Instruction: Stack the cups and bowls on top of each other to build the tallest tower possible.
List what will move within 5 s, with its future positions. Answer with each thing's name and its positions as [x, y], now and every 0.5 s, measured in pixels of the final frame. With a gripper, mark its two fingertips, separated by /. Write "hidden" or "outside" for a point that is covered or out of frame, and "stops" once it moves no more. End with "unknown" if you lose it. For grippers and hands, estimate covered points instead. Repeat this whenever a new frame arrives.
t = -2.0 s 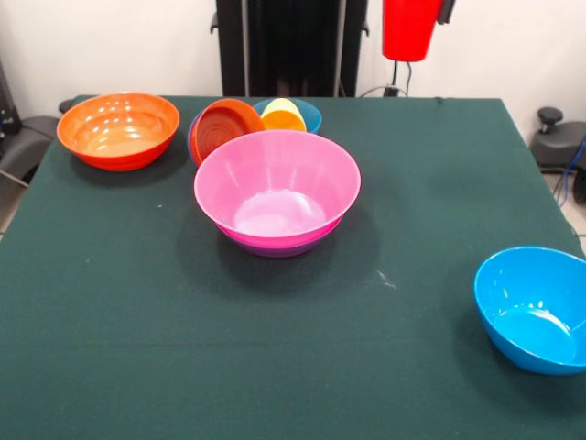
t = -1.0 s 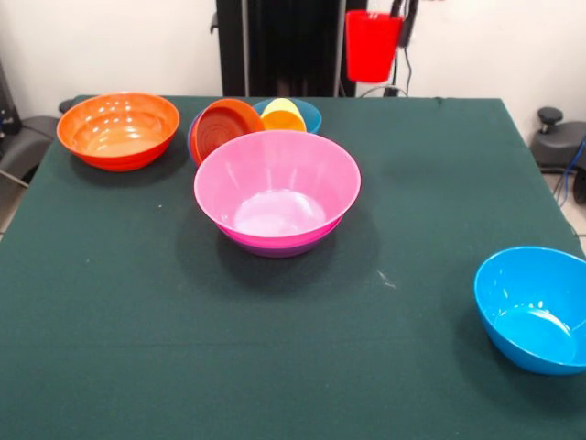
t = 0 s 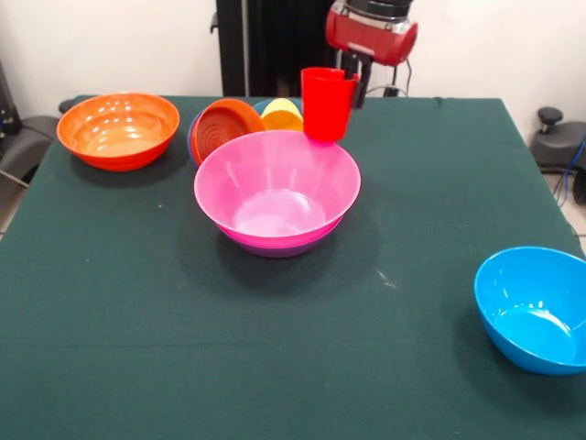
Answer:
red cup: [328, 104] [309, 120] [298, 167] [292, 174] [285, 178] stops
gripper: [353, 106]/[353, 106] [330, 128]/[330, 128] [323, 163]/[323, 163] [315, 182]/[315, 182] [308, 190]/[308, 190] [320, 201]/[293, 190] [323, 201]/[297, 189] [330, 180]/[303, 168] [335, 164]/[305, 152] [329, 125]/[299, 115] [277, 103]/[250, 93]

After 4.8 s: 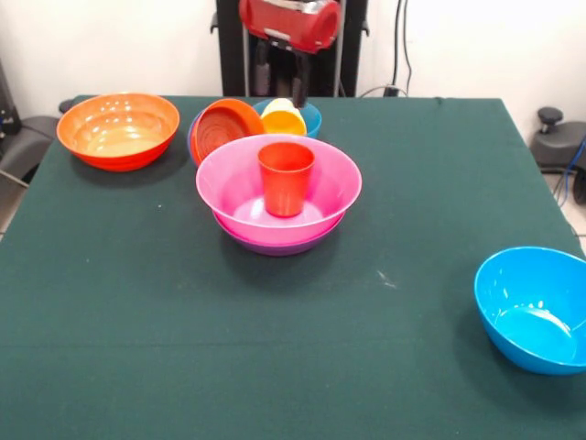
small orange bowl: [228, 136] [228, 136] [228, 136] [230, 135] [225, 139] [230, 139] [233, 140] [236, 138] [237, 137] [241, 136] [266, 111]
small blue-purple bowl: [223, 140] [223, 140] [224, 140] [225, 139] [224, 141] [228, 140] [232, 141] [234, 140] [236, 139] [239, 138] [262, 115]
small blue bowl: [286, 126] [286, 126] [286, 125] [287, 125] [287, 125] [287, 125] [288, 124] [290, 123] [291, 123] [292, 122] [299, 115]
yellow cup: [283, 120] [283, 120] [283, 120] [283, 119] [283, 119] [284, 119] [287, 118] [288, 118] [291, 117] [292, 116] [304, 110]
gripper: [303, 108]/[275, 98] [244, 104]/[219, 94] [218, 122]/[193, 112] [225, 134]/[199, 127] [207, 133]/[182, 125] [215, 136]/[190, 129] [234, 143]/[210, 136] [238, 138]/[214, 131] [235, 138]/[215, 132] [235, 137]/[215, 131] [239, 116]/[234, 114]

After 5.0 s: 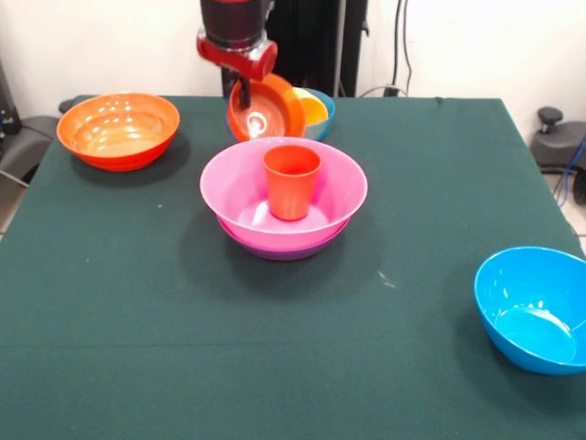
small orange bowl: [266, 111] [278, 91] [297, 98] [333, 101] [377, 93] [384, 95] [370, 98] [359, 99] [349, 101] [328, 103] [318, 107]
small blue-purple bowl: [262, 115] [272, 97] [289, 107] [323, 114] [365, 109] [372, 112] [358, 114] [348, 115] [338, 116] [316, 118] [307, 121]
gripper: [240, 114]/[235, 112] [249, 78]/[245, 75] [260, 97]/[255, 96] [287, 107]/[283, 106] [329, 99]/[326, 99] [340, 104]/[336, 104] [323, 106]/[319, 106] [310, 106]/[306, 106] [304, 106]/[301, 106] [280, 108]/[277, 108] [270, 109]/[267, 108]

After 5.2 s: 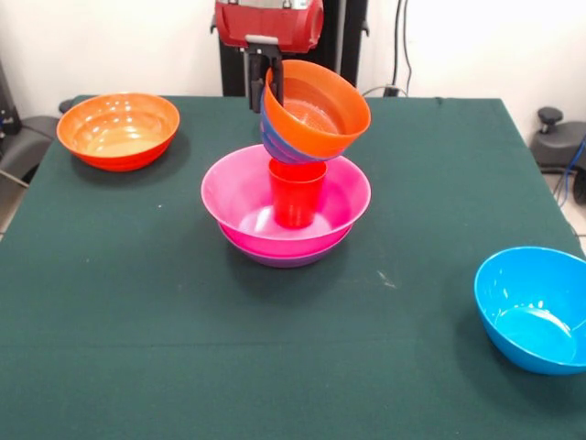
red cup: [297, 189] [297, 189] [297, 189] [299, 190] [302, 191] [293, 193] [293, 194] [302, 193] [308, 192] [313, 192] [318, 192]
small orange bowl: [317, 108] [322, 118] [327, 126] [329, 134] [325, 141] [295, 146] [293, 148] [314, 149] [328, 146] [341, 144] [353, 143]
small blue-purple bowl: [306, 122] [312, 130] [317, 138] [319, 146] [316, 152] [292, 156] [291, 159] [311, 159] [324, 157] [334, 155] [345, 153]
gripper: [271, 113]/[268, 112] [278, 123]/[275, 122] [285, 130]/[281, 129] [290, 139]/[286, 139] [288, 146]/[285, 146] [261, 150]/[258, 150] [259, 155]/[256, 154] [275, 158]/[273, 158] [293, 156]/[291, 156] [300, 155]/[298, 155] [313, 154]/[311, 154]

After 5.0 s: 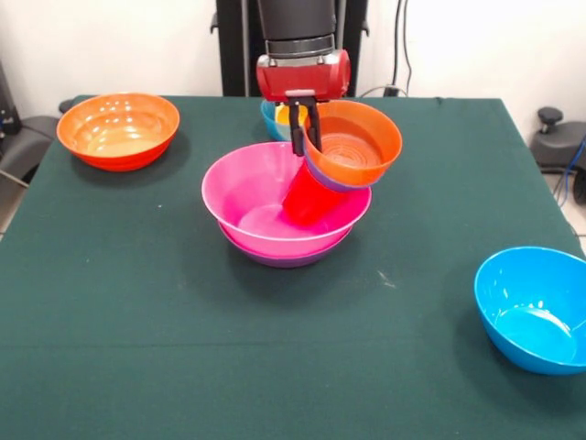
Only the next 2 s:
red cup: [318, 192] [304, 187] [290, 185] stops
small orange bowl: [353, 143] [328, 135] [301, 126] [296, 124] [301, 127]
small blue-purple bowl: [345, 153] [322, 145] [297, 135] [292, 133] [296, 137]
gripper: [313, 154]/[311, 154] [288, 144]/[286, 144] [260, 132]/[258, 131] [257, 131]/[256, 130] [260, 131]/[254, 130]

